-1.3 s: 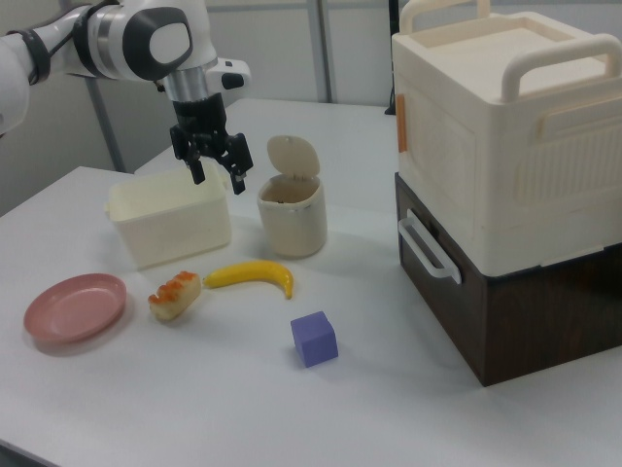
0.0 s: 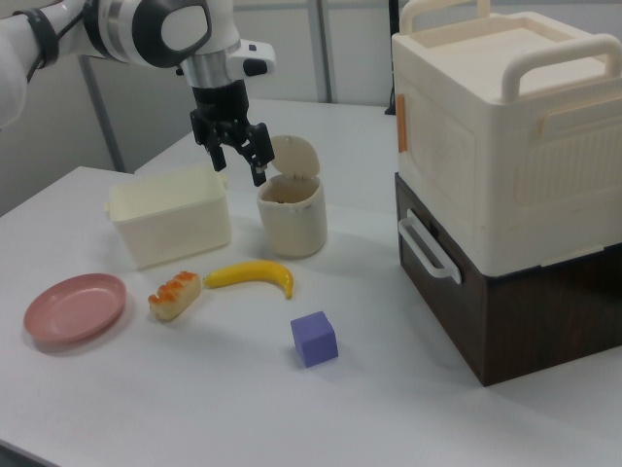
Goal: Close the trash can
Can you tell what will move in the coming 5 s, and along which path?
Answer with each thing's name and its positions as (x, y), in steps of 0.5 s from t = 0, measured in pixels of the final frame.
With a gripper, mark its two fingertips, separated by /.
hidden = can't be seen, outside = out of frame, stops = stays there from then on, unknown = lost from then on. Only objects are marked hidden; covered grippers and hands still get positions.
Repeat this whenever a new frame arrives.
gripper: (260, 183)/(224, 169) (250, 178)/(232, 171) (262, 148)/(262, 147) (271, 114)/(271, 114) (285, 120)/(284, 120) (290, 132)/(290, 132) (290, 136)/(290, 136) (291, 120)/(290, 120) (295, 124)/(295, 124) (296, 130)/(296, 130) (294, 152)/(293, 152)

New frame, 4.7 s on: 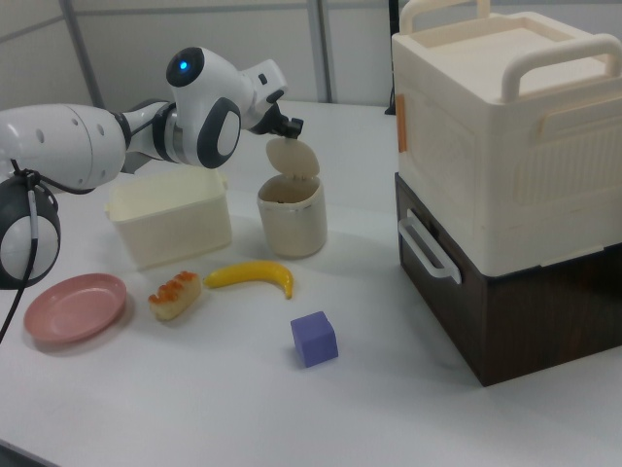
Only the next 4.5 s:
small cream trash can: (293, 203) (292, 209) (292, 215) stops
gripper: (296, 136)/(295, 136) (292, 161)/(292, 161) (288, 185)/(288, 185) (285, 186)/(284, 186) (284, 179)/(284, 179) (251, 192)/(245, 190) (230, 188)/(193, 181) (231, 189)/(191, 183) (232, 186)/(192, 179) (220, 189)/(181, 180)

